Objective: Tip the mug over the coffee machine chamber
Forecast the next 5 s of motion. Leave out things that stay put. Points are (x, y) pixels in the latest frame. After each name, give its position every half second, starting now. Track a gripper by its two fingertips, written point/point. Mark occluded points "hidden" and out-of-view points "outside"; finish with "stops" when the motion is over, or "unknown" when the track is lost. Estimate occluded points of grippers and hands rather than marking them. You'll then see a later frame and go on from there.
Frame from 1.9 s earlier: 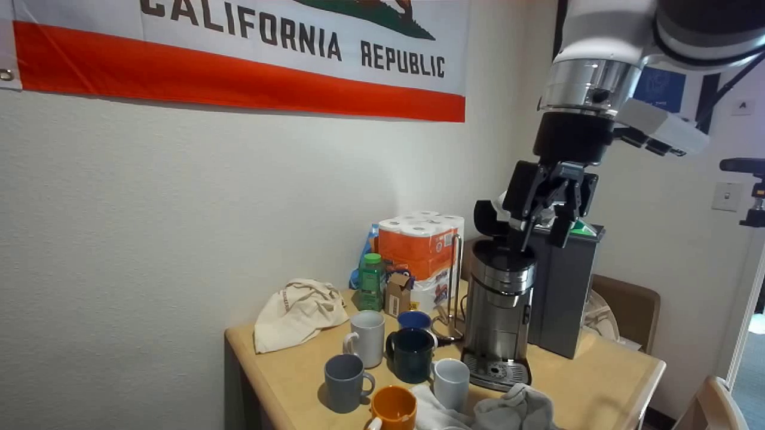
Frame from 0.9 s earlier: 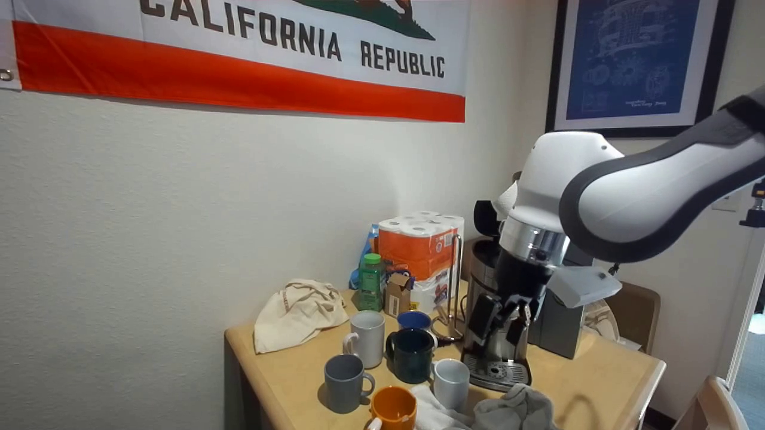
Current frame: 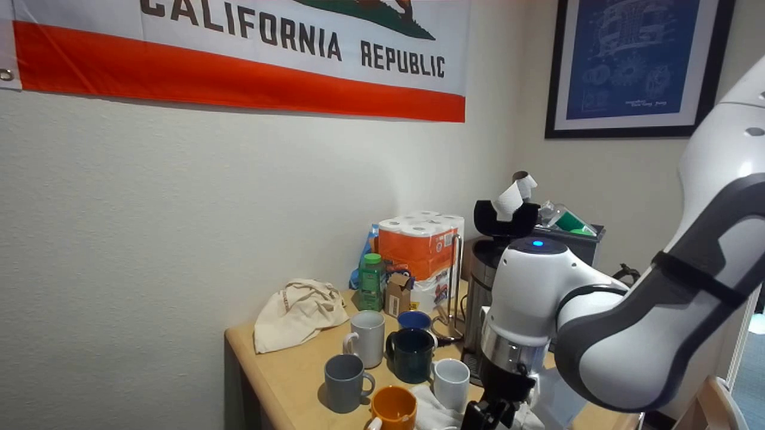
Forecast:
blue patterned mug: hidden hidden hidden hidden hidden (440, 332) (439, 274) (447, 238) (456, 223) stops
gripper: (502, 422)/outside outside outside outside outside (465, 357)/(463, 358) (459, 264)/(456, 264) (469, 224)/(467, 224) (476, 223)/(473, 222) (464, 230)/(462, 228) (468, 231)/(466, 229)

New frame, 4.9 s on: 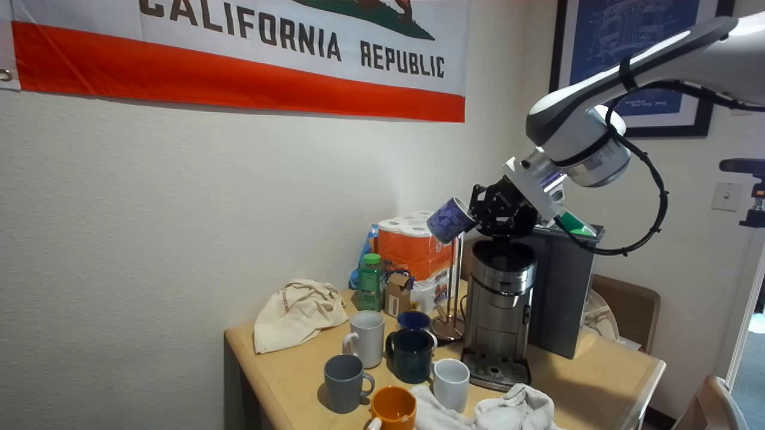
blue patterned mug: (451, 221) (462, 219) (468, 222) (469, 222) (469, 221) (469, 216) (470, 212) (465, 209) (446, 210) (431, 249) (443, 331)
gripper: (467, 231)/(465, 229) (477, 234)/(475, 231) (481, 240)/(480, 237) (481, 242)/(480, 240) (479, 240)/(479, 237) (482, 231)/(482, 229) (482, 229)/(481, 226) (477, 228)/(477, 225) (461, 227)/(460, 225) (453, 259)/(450, 257) (467, 326)/(464, 326)

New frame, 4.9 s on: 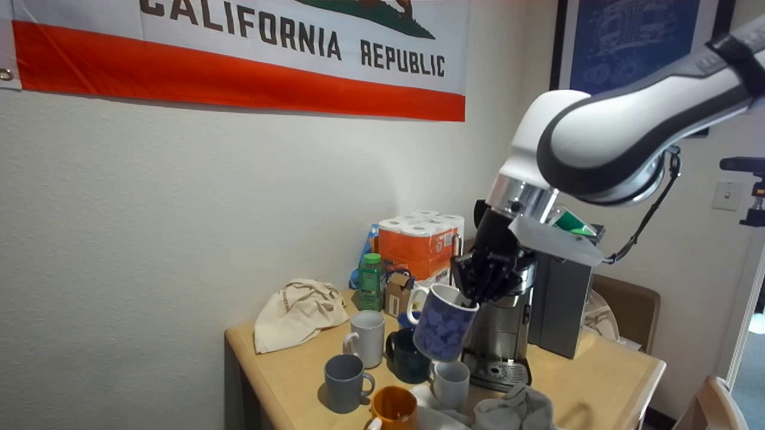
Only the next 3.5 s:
blue patterned mug: (442, 322) (451, 386) (452, 420) hidden hidden hidden hidden hidden
gripper: (466, 317)/(463, 317) (474, 376)/(471, 376) (475, 423)/(472, 424) outside outside outside (465, 385)/(421, 398) (467, 268)/(425, 272)

